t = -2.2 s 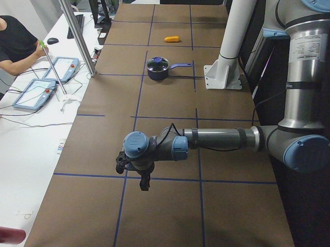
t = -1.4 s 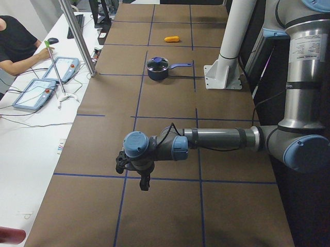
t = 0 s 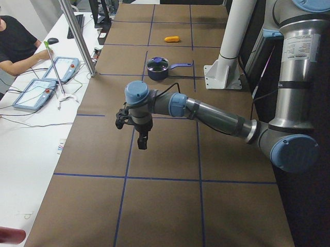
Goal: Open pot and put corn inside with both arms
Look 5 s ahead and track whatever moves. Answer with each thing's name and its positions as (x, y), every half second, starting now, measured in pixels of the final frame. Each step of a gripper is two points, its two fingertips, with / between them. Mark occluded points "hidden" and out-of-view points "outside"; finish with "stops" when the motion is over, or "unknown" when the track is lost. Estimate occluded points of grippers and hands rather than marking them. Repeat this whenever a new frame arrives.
robot's left gripper: (145, 148)/(149, 131) (157, 109)/(159, 96) (165, 81)/(165, 71) (163, 63)/(162, 55) (163, 58)/(161, 51) (162, 60)/(161, 53) (161, 63)/(159, 55) (160, 64)/(159, 57) stops
robot's right gripper: (167, 2)/outside (167, 2)/outside (165, 2)/outside (164, 2)/outside (164, 2)/outside (164, 1)/outside (163, 1)/outside (163, 1)/outside (163, 1)/outside (163, 1)/outside (160, 1)/outside

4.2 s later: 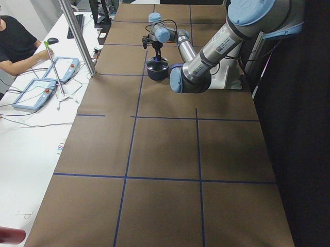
glass lid with blue knob: (157, 63) (157, 66) (157, 69) (156, 73) (155, 77) (154, 81) (154, 86) (154, 91) (154, 94) (155, 96) (156, 97)
robot's left gripper: (160, 63)/(159, 59) (159, 61)/(158, 56) (159, 67)/(159, 61) (158, 74)/(158, 68) (156, 77)/(156, 71) (156, 82)/(156, 76) (155, 87)/(156, 81) (155, 93)/(155, 87) (156, 94)/(156, 88) (156, 96)/(157, 90) (157, 98)/(157, 92)
robot's right gripper: (163, 1)/outside (162, 1)/outside (159, 3)/outside (159, 9)/(160, 6) (163, 24)/(164, 20) (168, 35)/(169, 30) (172, 40)/(173, 35) (173, 40)/(173, 35) (173, 41)/(174, 36) stops

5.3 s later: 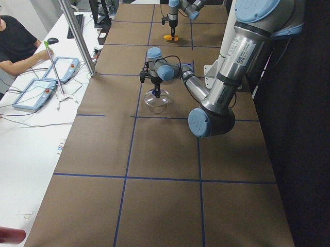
yellow corn cob: (171, 38) (169, 34) (166, 33) (165, 38) (163, 43) (161, 49) (158, 56) (158, 61) (158, 66) (158, 70) (158, 70)
robot's left gripper: (158, 98)/(159, 92) (161, 99)/(161, 93) (162, 101)/(162, 95) (162, 101)/(162, 95) (161, 102)/(162, 93) (158, 99)/(158, 89) (155, 107)/(156, 96) (148, 120)/(151, 108) (145, 134)/(149, 120) (141, 152)/(146, 136) (140, 175)/(145, 157)
robot's right gripper: (174, 40)/(174, 38) (171, 37)/(171, 35) (169, 34)/(169, 32) (163, 35)/(163, 33) (164, 42)/(164, 40) (163, 53)/(164, 50) (160, 60)/(161, 58) (158, 63)/(159, 60) (158, 63)/(159, 57) (156, 49)/(156, 43) (150, 29)/(149, 24)

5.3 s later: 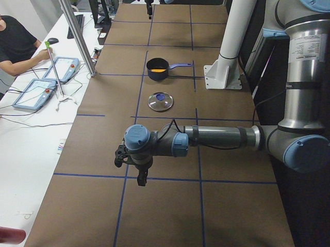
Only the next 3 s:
robot's left gripper: (145, 182)/(148, 163) (147, 181)/(151, 162) (151, 183)/(155, 164) (154, 184)/(157, 165) stops
robot's right gripper: (151, 19)/(149, 15) (156, 10)/(154, 6) (159, 3)/outside (164, 2)/outside stops

